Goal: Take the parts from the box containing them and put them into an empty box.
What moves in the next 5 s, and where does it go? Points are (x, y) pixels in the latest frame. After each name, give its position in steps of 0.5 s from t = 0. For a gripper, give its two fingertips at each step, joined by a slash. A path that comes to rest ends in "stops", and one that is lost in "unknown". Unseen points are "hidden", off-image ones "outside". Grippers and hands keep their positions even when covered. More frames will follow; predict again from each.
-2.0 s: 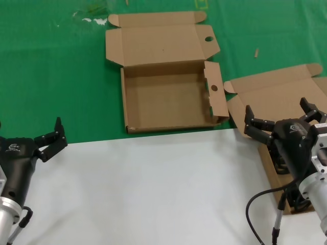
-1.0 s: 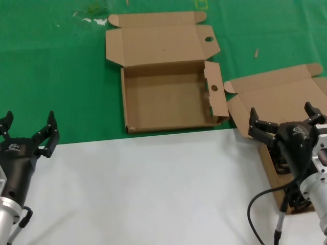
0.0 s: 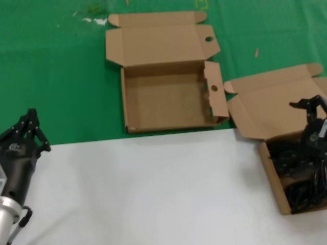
bundled black power cord: (320, 172) (320, 172) (320, 172) (320, 172) (320, 172) (321, 170) (316, 159) (277, 101) (242, 79) (210, 82) (178, 86)
robot's right gripper: (271, 159)/(291, 108) (316, 184)/(294, 131) outside/(305, 153) outside/(307, 155) outside/(309, 164) outside/(316, 175) outside/(324, 180) (296, 119)/(292, 112) (201, 73)/(198, 65) (162, 88)/(161, 81) (164, 95)/(163, 88)

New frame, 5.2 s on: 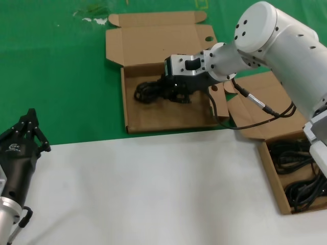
robot's left gripper: (29, 110)/(32, 110) (29, 110)/(32, 110) (29, 110)/(33, 110) (25, 110)/(36, 110) (16, 112)/(43, 112) (4, 117)/(52, 117) outside/(55, 120) outside/(56, 121) stops
robot's right gripper: (163, 95)/(162, 85) (158, 87)/(157, 66) (162, 100)/(166, 57) (159, 104)/(169, 52) (154, 100)/(177, 50) (163, 95)/(198, 53) (185, 93)/(229, 62) (219, 99)/(269, 82) (241, 106)/(293, 97) stops

